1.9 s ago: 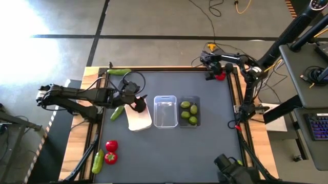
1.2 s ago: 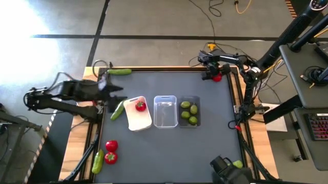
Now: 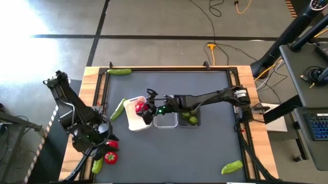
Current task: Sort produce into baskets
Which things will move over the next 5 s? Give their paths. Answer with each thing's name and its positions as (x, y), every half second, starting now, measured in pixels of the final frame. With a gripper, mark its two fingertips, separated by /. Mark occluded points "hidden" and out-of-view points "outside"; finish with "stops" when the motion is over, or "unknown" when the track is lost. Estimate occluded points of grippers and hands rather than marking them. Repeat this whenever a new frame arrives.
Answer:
red tomato: (140, 106) hidden hidden hidden (150, 103) (150, 103) (150, 103) (150, 103) (150, 103) hidden (149, 100)
red tomato: (143, 108) (133, 113) (145, 117) (143, 119) (142, 119) (142, 119) (142, 119) (142, 119) (143, 119) (144, 117) (145, 116)
red tomato: (112, 146) (112, 146) (112, 146) (112, 146) (111, 146) hidden (120, 130) hidden hidden hidden (140, 107)
pale pink basket: (138, 113) (138, 113) (141, 111) (143, 110) (143, 110) (143, 110) (143, 110) (143, 110) (143, 110) (143, 108) (143, 106)
robot's left gripper: (118, 142)/(118, 151) (104, 146)/(106, 155) (103, 141)/(104, 150) (106, 134)/(108, 146) (104, 140)/(115, 144) (106, 145)/(118, 147) (119, 130)/(127, 134) (139, 98)/(144, 106) (145, 96)/(145, 106) (140, 96)/(141, 106) (131, 101)/(134, 112)
robot's right gripper: (137, 113)/(142, 107) (130, 119)/(133, 111) (143, 121)/(144, 111) (139, 128)/(141, 115) (148, 141)/(151, 126) (149, 138)/(152, 123) (158, 127)/(163, 112) (164, 130)/(171, 116) (175, 140)/(184, 128) (175, 140)/(183, 126) (174, 134)/(180, 120)

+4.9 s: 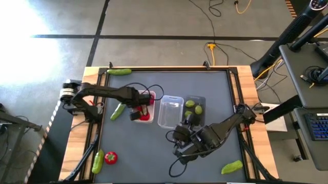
red tomato: (111, 158) (111, 158) (111, 158) hidden hidden hidden (142, 96) stops
slender green cucumber: (119, 109) (119, 109) (119, 109) (119, 109) (119, 109) (119, 109) (119, 109) (119, 109) (116, 109) (115, 109) (136, 109)
robot's left gripper: (134, 100)/(136, 111) (116, 130)/(118, 142) (106, 150)/(105, 165) (115, 154)/(112, 168) (132, 128)/(133, 138) (140, 89)/(145, 96) (139, 93)/(146, 100) (131, 89)/(139, 98) (114, 103)/(123, 109) (116, 109)/(120, 113) (140, 106)/(142, 109)
robot's right gripper: (175, 137)/(181, 123) (168, 131)/(172, 118) (164, 137)/(169, 125) (167, 145)/(172, 132) (178, 130)/(183, 116) (193, 111)/(198, 96) (207, 104)/(213, 90) (201, 110)/(206, 97) (195, 114)/(199, 101) (179, 114)/(185, 101) (186, 126)/(194, 113)

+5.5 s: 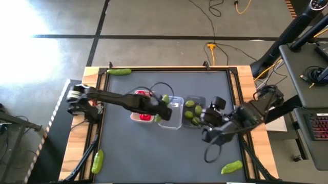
slender green cucumber: (119, 72) (119, 72) (119, 72) (119, 72) (119, 72) (119, 72) (121, 71) (123, 72) (129, 79) (154, 90) (173, 107)
robot's left gripper: (162, 108)/(166, 110) (165, 106)/(170, 107) (164, 109)/(169, 111) (162, 109)/(169, 112) (160, 105)/(169, 108) (139, 77)/(147, 81) (120, 69)/(122, 76) (122, 71)/(123, 76) (127, 78)/(128, 81) (153, 84)/(155, 86) (173, 108)/(176, 109)
robot's right gripper: (198, 126)/(202, 111) (213, 145)/(212, 128) (218, 150)/(216, 132) (221, 151)/(219, 133) (225, 145)/(223, 128) (219, 133)/(219, 116) (201, 99)/(208, 87) (196, 88)/(204, 77) (197, 89)/(205, 78) (204, 101)/(209, 88) (218, 133)/(218, 118)

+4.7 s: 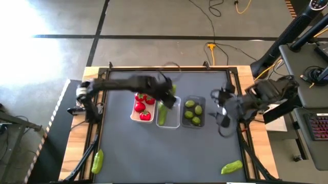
slender green cucumber: (169, 96) (172, 108) (172, 112) (173, 114) stops
light green gourd: (232, 167) (232, 167) (232, 167) (232, 167) (232, 167) (232, 167) hidden (178, 132) (173, 118) (170, 108) (169, 109)
robot's left gripper: (166, 97)/(169, 99) (169, 109)/(172, 110) (171, 112)/(175, 113) (171, 110)/(178, 112) (165, 112)/(172, 118) (139, 134)/(145, 142) (130, 149)/(134, 159) (136, 153)/(140, 162) (142, 161)/(145, 170) (140, 159)/(145, 167) (115, 169)/(120, 177)
robot's right gripper: (208, 113)/(211, 98) (226, 147)/(226, 131) (230, 158)/(230, 142) (235, 175)/(232, 159) (234, 180)/(231, 165) (235, 177)/(231, 163) (234, 175)/(232, 166) (195, 164)/(198, 159) (161, 111)/(166, 110) (165, 103)/(173, 103) (163, 114)/(173, 109)

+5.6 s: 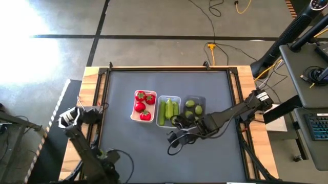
light green gourd: (98, 162) (98, 163) (98, 164) (106, 167) (115, 169) (144, 145) (170, 115) (171, 118) stops
robot's left gripper: (100, 160)/(107, 169) (93, 158)/(97, 169) (94, 160)/(98, 171) (107, 164)/(111, 175) (113, 166)/(118, 174) (153, 141)/(156, 144) (169, 112)/(173, 113) (165, 107)/(175, 110) (168, 100)/(175, 107) (158, 98)/(160, 101) (129, 95)/(130, 95)
robot's right gripper: (167, 133)/(175, 125) (172, 147)/(179, 137) (175, 146)/(182, 136) (176, 145)/(183, 134) (176, 144)/(182, 134) (188, 133)/(193, 122) (202, 136)/(204, 124) (213, 124)/(214, 112) (207, 123)/(205, 111) (203, 120)/(201, 115) (206, 102)/(206, 102)

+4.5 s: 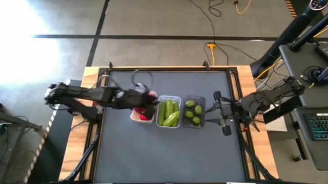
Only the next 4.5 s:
robot's left gripper: (158, 98)/(160, 101) (129, 95)/(130, 95) (125, 96)/(125, 97) (122, 100)/(122, 101) (125, 109)/(125, 110) (129, 113)/(128, 114) stops
robot's right gripper: (203, 120)/(201, 115) (206, 102)/(206, 102) (205, 105)/(205, 105) (212, 104)/(212, 104) (210, 110)/(210, 110) (208, 113)/(208, 113) (205, 114)/(205, 114) stops

